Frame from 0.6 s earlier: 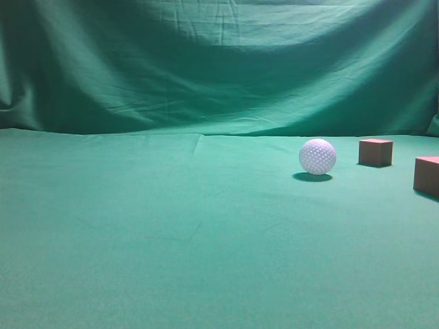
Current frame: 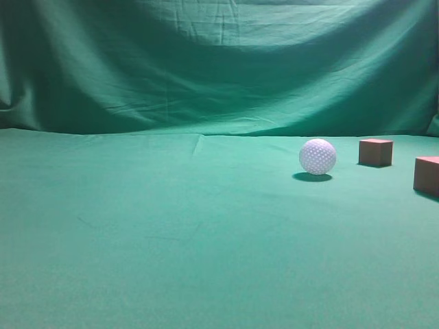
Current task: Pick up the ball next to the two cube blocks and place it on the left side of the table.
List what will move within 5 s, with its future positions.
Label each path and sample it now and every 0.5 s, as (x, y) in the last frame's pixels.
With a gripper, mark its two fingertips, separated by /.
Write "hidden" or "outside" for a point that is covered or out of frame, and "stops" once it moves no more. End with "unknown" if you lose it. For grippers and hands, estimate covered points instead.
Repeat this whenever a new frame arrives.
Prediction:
white dimpled ball: (318, 156) (318, 156) (318, 156) (318, 156) (318, 156) (319, 156) (248, 141) (118, 115) (9, 104) (8, 147) (12, 147)
robot's right gripper: outside outside outside outside (332, 96)/(357, 98) (295, 157)/(328, 158) (275, 133)/(296, 136) (75, 16)/(100, 23) outside/(4, 106) outside/(15, 153) outside

